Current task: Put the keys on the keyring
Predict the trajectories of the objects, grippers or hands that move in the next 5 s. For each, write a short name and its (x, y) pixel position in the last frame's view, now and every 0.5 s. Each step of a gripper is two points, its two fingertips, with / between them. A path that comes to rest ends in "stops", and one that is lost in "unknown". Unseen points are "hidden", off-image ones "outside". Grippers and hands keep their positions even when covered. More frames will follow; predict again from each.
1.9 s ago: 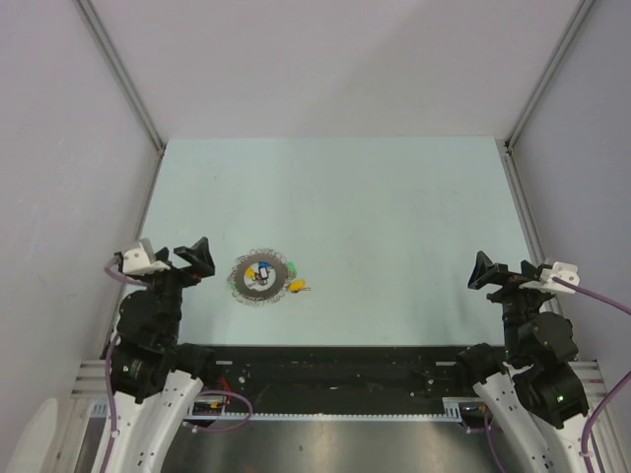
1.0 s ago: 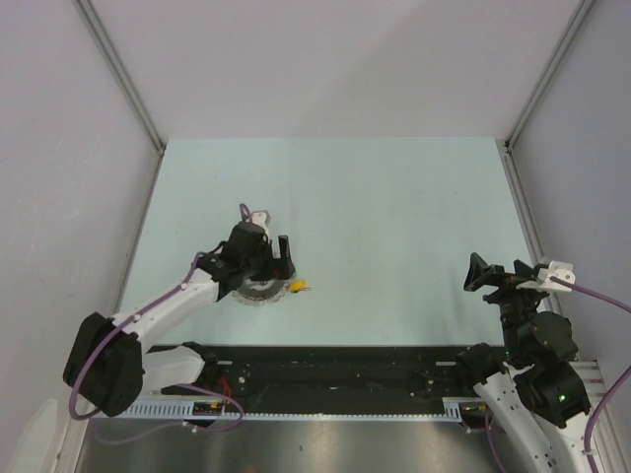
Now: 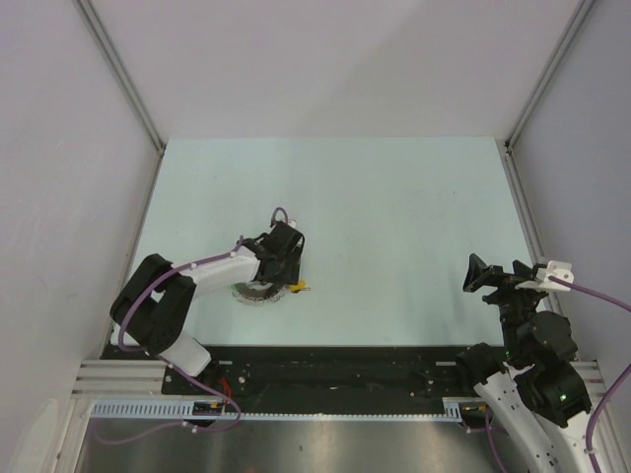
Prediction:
metal keyring disc with attached coloured tags: (260, 277) (260, 277) (257, 279) (283, 266) (328, 271) (338, 286) (335, 285) (334, 285) (334, 285) (333, 286) (327, 295)
robot's left gripper: (273, 277)/(293, 279) (279, 277)/(294, 279) (274, 279)/(281, 280) (291, 250)/(298, 252) (349, 281)/(354, 286) (343, 293)/(349, 306) (322, 258)/(345, 278) (275, 262)/(304, 267) (275, 267)/(303, 272) stops
robot's right gripper: (474, 254)/(515, 260) (474, 254)/(515, 260) (474, 254)/(515, 260) (474, 254)/(515, 260) (474, 254)/(515, 260) (468, 255)/(509, 258) (434, 247)/(473, 240) (379, 266)/(409, 255) (353, 259)/(370, 255) (341, 269)/(356, 264) (343, 286)/(356, 280)

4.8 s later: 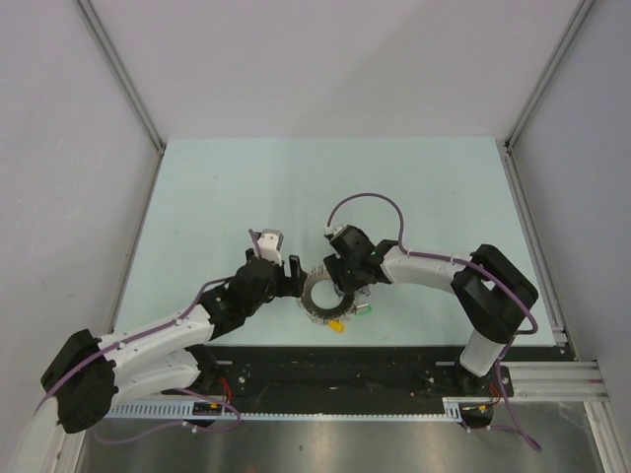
metal keyring disc with attached coloured tags: (327, 295) (327, 295) (327, 295) (327, 295) (327, 294) (330, 289) (345, 282) stops
robot's left gripper: (277, 268)/(305, 273) (277, 269)/(305, 273) (278, 268)/(305, 273) (279, 268)/(306, 273) (283, 268)/(309, 274) (292, 262)/(318, 275) (317, 262)/(333, 280) (313, 258)/(332, 276) (294, 266)/(316, 279) (296, 281)/(313, 291) (316, 291)/(323, 297)
robot's right gripper: (338, 290)/(354, 283) (346, 271)/(357, 267) (351, 280)/(358, 276) (347, 277)/(350, 275) (352, 276)/(352, 276) (351, 266)/(351, 266) (350, 254)/(350, 254) (374, 261)/(382, 257) (342, 299)/(351, 293) (346, 289)/(356, 283) (359, 276)/(370, 271)

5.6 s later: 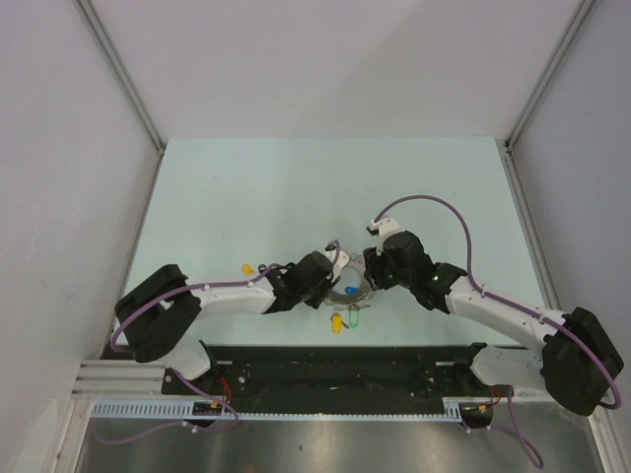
metal keyring disc with attached coloured tags: (345, 282) (345, 280) (345, 278) (345, 278) (345, 278) (344, 277) (337, 270) (352, 261) (357, 273) (351, 274) (349, 273)
robot's left gripper: (317, 287)/(324, 294) (314, 281)/(322, 287) (309, 275)/(325, 284) (320, 293)/(328, 296) (325, 295)/(331, 297) (327, 294)/(327, 294) (339, 254)/(339, 254) (344, 247)/(344, 247) (349, 258)/(349, 258) stops
robot's right gripper: (366, 274)/(377, 269) (363, 275)/(384, 265) (362, 276)/(384, 266) (363, 278)/(384, 268) (364, 280)/(386, 270) (364, 278)/(385, 267) (362, 266)/(386, 248) (364, 266)/(380, 244) (355, 256)/(362, 243) (354, 259)/(357, 248) (354, 263)/(357, 251)

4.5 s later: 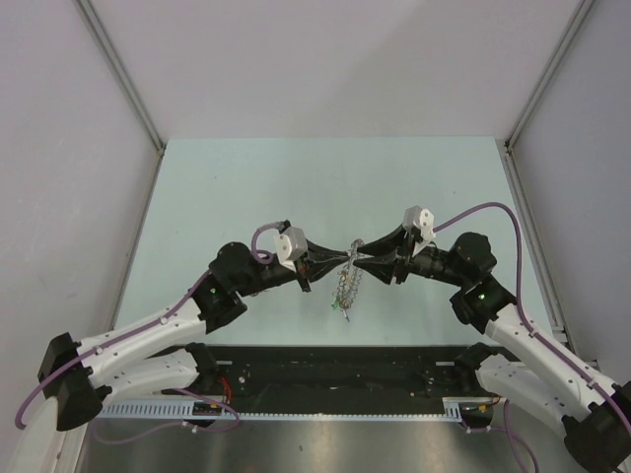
metal keyring disc with attached coloured tags: (350, 274) (350, 274) (352, 277) (352, 274) (350, 282) (354, 289) (349, 293) (357, 302) (354, 301) (353, 304) (345, 308)
robot's left gripper: (348, 255)/(348, 255) (351, 258)/(351, 258) (352, 260)/(352, 260) (320, 239)/(327, 251) (304, 260)/(317, 273) (307, 264)/(321, 279) (321, 274)/(332, 291) (338, 288)/(341, 300) (345, 290)/(347, 298) (347, 288)/(350, 298) (350, 283)/(353, 294)
robot's right gripper: (354, 260)/(357, 248) (354, 263)/(357, 251) (354, 258)/(354, 258) (360, 250)/(360, 250) (360, 269)/(360, 269) (356, 278)/(356, 278) (356, 280)/(356, 280) (356, 284)/(356, 284) (356, 287)/(356, 287) stops

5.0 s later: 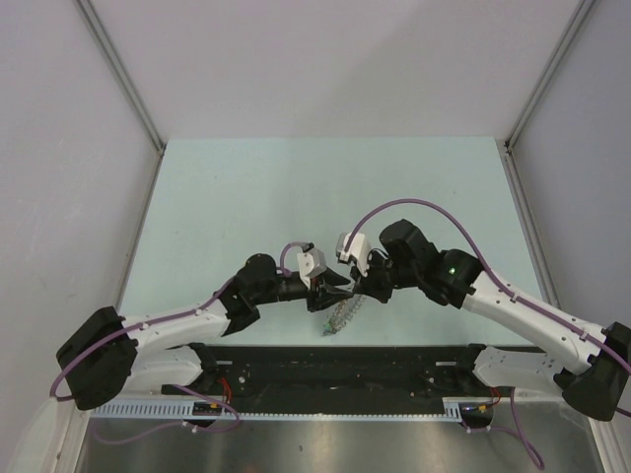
metal keyring disc with attached coloured tags: (345, 308) (346, 308) (348, 300) (345, 292) (344, 290) (345, 291) (345, 291) (344, 292) (344, 295) (343, 303) (343, 308)
robot's left gripper: (351, 283)/(354, 294) (354, 293)/(354, 294) (352, 289)/(352, 289) (344, 281)/(344, 281) (345, 276)/(345, 276) (345, 276)/(345, 276) (345, 276)/(345, 276) (346, 278)/(346, 278) (345, 280)/(347, 284) (339, 286)/(342, 295) (343, 293)/(344, 300)
robot's right gripper: (354, 290)/(354, 290) (354, 291)/(354, 291) (355, 288)/(358, 280) (353, 283)/(358, 275) (350, 276)/(354, 269) (348, 276)/(350, 270) (347, 275)/(348, 271) (346, 277)/(346, 276) (346, 283)/(346, 283) (348, 287)/(348, 287) (348, 296)/(348, 296)

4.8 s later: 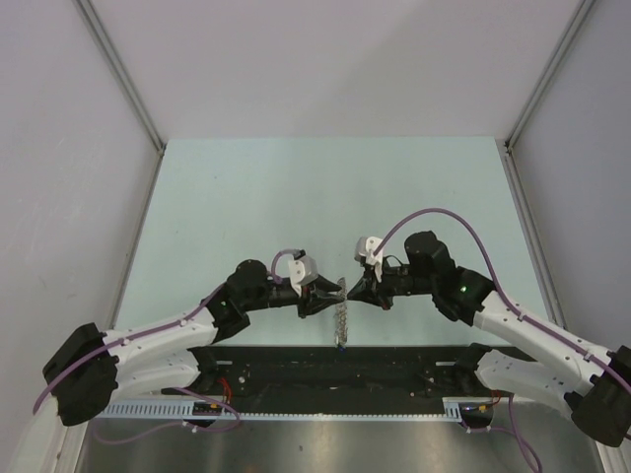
metal keyring disc with attached coloured tags: (341, 309) (346, 306) (345, 311) (345, 312) (344, 310) (342, 306) (342, 305) (314, 251) (249, 235) (227, 242) (215, 240)
robot's left gripper: (342, 289)/(344, 298) (344, 297)/(344, 300) (344, 299)/(344, 300) (345, 299)/(345, 302) (346, 300)/(346, 300) (344, 294)/(344, 294) (342, 290)/(342, 290) (310, 235)/(310, 235) (242, 210)/(242, 210) (211, 221)/(211, 221) (200, 221)/(200, 221)
robot's right gripper: (348, 295)/(348, 295) (348, 296)/(348, 296) (348, 298)/(348, 298) (347, 298)/(347, 298) (348, 297)/(348, 297) (349, 289)/(351, 282) (350, 289)/(353, 279) (353, 276)/(365, 258) (315, 286)/(323, 272) (277, 274)/(282, 264) (261, 277)/(266, 268)

